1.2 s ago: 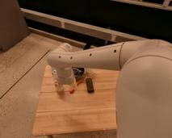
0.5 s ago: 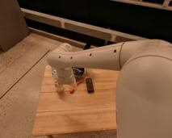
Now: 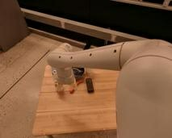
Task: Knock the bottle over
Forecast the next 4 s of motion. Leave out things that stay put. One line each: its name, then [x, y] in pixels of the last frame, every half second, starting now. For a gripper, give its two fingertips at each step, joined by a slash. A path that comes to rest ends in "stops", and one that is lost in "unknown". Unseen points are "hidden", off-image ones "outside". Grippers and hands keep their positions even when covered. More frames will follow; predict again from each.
small clear bottle: [60, 88] [60, 88] [60, 88] [60, 88] [60, 88] [60, 88] [58, 86] [45, 91] [35, 95]
robot's right gripper: [60, 91]/[76, 89] [62, 91]/[74, 90] [67, 90]/[69, 90] [68, 88]/[69, 88] [62, 88]/[63, 88] [60, 85]/[61, 85] [58, 77]/[59, 77] [56, 81]/[59, 80] [51, 83]/[63, 78]

